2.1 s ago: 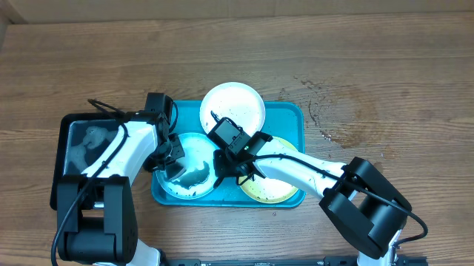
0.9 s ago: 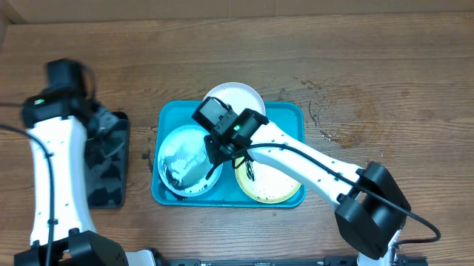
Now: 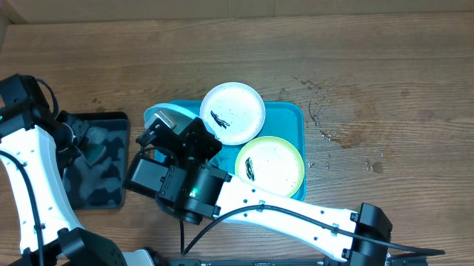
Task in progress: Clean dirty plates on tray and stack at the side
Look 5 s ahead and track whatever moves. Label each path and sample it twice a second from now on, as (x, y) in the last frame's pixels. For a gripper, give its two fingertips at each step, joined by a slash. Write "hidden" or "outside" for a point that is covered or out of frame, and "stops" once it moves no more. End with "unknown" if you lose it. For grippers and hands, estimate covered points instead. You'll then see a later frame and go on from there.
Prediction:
light blue plate: (180, 127) (186, 124) (184, 126) (202, 121) (292, 93) (350, 91) (351, 104) stops
white plate: (233, 113) (233, 113) (233, 113) (233, 113) (233, 113) (233, 113) (231, 114) (225, 116) (218, 119) (212, 122) (209, 123)
dark green sponge: (93, 151) (93, 151) (93, 151) (95, 151) (106, 147) (123, 140) (134, 137) stops
robot's left gripper: (81, 146)/(81, 145) (81, 146)/(81, 145) (81, 145)/(81, 145) (82, 145)/(82, 145) (93, 139)/(93, 138) (118, 132)/(118, 131) (126, 128)/(126, 128) stops
robot's right gripper: (213, 115)/(213, 115) (215, 113)/(215, 113) (215, 113)/(215, 113) (228, 110)/(228, 110) (342, 98)/(342, 98) (388, 107)/(388, 107) (336, 103)/(352, 112) (252, 103)/(282, 102) (253, 118)/(259, 118) (232, 123)/(248, 122) (240, 112)/(255, 111)

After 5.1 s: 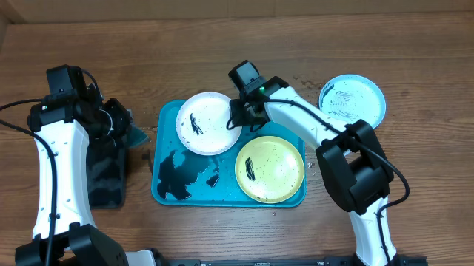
white plate: (209, 123) (198, 136) (190, 146) (192, 146) (191, 146) (190, 146) (190, 144) (190, 143) (190, 144) (190, 144) (194, 145)
dark green sponge: (136, 137) (161, 139) (180, 141) (176, 145) (178, 145) (184, 147) (175, 148) (168, 149) (163, 149) (159, 150) (139, 133)
robot's left gripper: (127, 127)/(127, 127) (157, 122)/(157, 122) (175, 137)/(175, 137) (171, 135)/(172, 135) (171, 135)/(171, 135) (184, 140)/(185, 140) (178, 144)/(178, 144) (167, 132)/(167, 132) (188, 132)/(188, 132) (158, 143)/(158, 143) (139, 116)/(139, 116)
robot's right gripper: (238, 116)/(251, 115) (234, 137)/(234, 137) (223, 142)/(231, 143) (223, 129)/(231, 128) (226, 141)/(226, 141) stops

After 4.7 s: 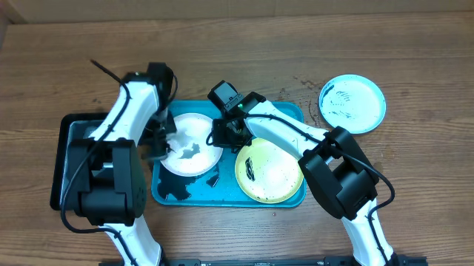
white plate: (190, 144) (196, 145) (201, 113) (199, 115) (202, 122) (206, 129) (208, 140) (206, 145) (205, 144) (202, 145) (201, 141)
dark green sponge: (157, 150) (127, 122) (93, 139) (93, 139) (114, 132) (134, 125) (162, 120) (180, 139) (188, 153) (184, 155) (183, 145)
robot's left gripper: (149, 143)/(150, 143) (115, 114)/(115, 114) (83, 131)/(83, 131) (82, 134)/(83, 133) (83, 133)/(83, 133) (103, 121)/(104, 121) (163, 112)/(163, 111) (179, 128)/(180, 128) (185, 147)/(185, 147) (174, 150)/(175, 150) (170, 135)/(170, 135)
robot's right gripper: (227, 141)/(227, 141) (234, 133)/(235, 133) (238, 102)/(238, 102) (224, 105)/(224, 105) (221, 107)/(221, 107) (252, 105)/(252, 105) (245, 137)/(245, 137) (243, 139)/(243, 139) (241, 138)/(241, 138) (241, 139)/(241, 139) (237, 141)/(238, 141)

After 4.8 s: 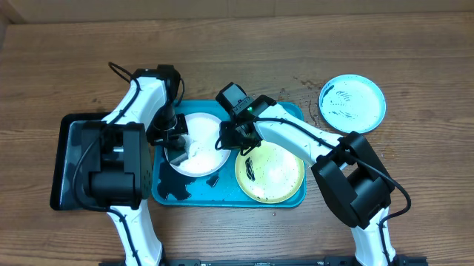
white plate: (198, 145) (206, 136) (207, 144) (203, 151) (205, 123) (205, 96) (209, 87) (217, 103) (296, 88) (370, 89) (351, 102)
dark green sponge: (177, 154) (193, 131) (201, 123) (174, 113) (122, 122) (99, 136) stops
robot's left gripper: (167, 148)/(167, 148) (188, 118)/(188, 117) (208, 112)/(208, 112) (175, 106)/(176, 106) (109, 117)/(110, 117) (89, 128)/(89, 128) stops
robot's right gripper: (236, 141)/(237, 141) (245, 137)/(245, 137) (242, 141)/(242, 141) (237, 139)/(237, 139) (250, 117)/(250, 117) (245, 90)/(245, 90) (249, 88)/(249, 88) (257, 91)/(257, 91) (329, 91)/(329, 91) (402, 112)/(402, 112) (370, 117)/(378, 122)

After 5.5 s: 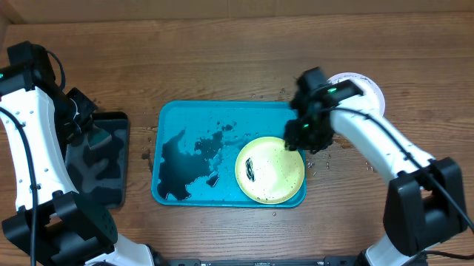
yellow-green plate: (270, 170) (270, 170) (270, 170) (266, 170) (262, 169) (259, 168) (253, 161) (239, 152) (234, 156) (235, 160) (232, 161)
dark green sponge: (98, 137) (101, 135) (102, 134) (102, 134) (102, 134) (106, 133) (139, 136) (204, 154) (226, 159) (229, 160) (217, 164)
robot's left gripper: (89, 128)/(90, 128) (93, 127)/(94, 127) (94, 127)/(94, 127) (94, 127)/(94, 127) (94, 127)/(94, 127) (95, 126)/(96, 126) (130, 121)/(130, 120) (206, 144)/(206, 144) (228, 152)/(228, 152) (228, 153)/(228, 153) (214, 159)/(214, 159)
robot's right gripper: (295, 148)/(312, 145) (293, 143)/(308, 138) (294, 151)/(308, 146) (296, 162)/(308, 158) (295, 175)/(308, 174) (293, 168)/(302, 168) (293, 159)/(293, 159) (278, 154)/(279, 154) (270, 158)/(270, 158) stops

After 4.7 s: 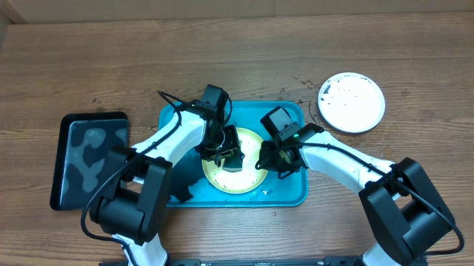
yellow-green plate: (236, 160) (229, 161) (236, 157) (236, 159) (236, 160) (241, 152) (261, 128) (278, 102) (306, 84) (339, 73) (368, 87)
dark green sponge: (233, 162) (207, 166) (218, 151) (205, 146) (193, 140) (184, 134) (189, 132) stops
robot's left gripper: (230, 155)/(230, 155) (196, 159)/(197, 159) (218, 143)/(218, 143) (224, 154)/(224, 154) (191, 152)/(191, 152) (181, 124)/(181, 124) (186, 123)/(186, 123) (189, 123)/(190, 123) stops
robot's right gripper: (274, 160)/(274, 160) (269, 160)/(269, 160) (274, 158)/(274, 158) (274, 158)/(274, 158) (269, 160)/(269, 160) (278, 147)/(278, 147) (303, 98)/(303, 98) (308, 77)/(308, 77) (309, 70)/(309, 70) (400, 83)/(400, 83) (396, 111)/(396, 111)

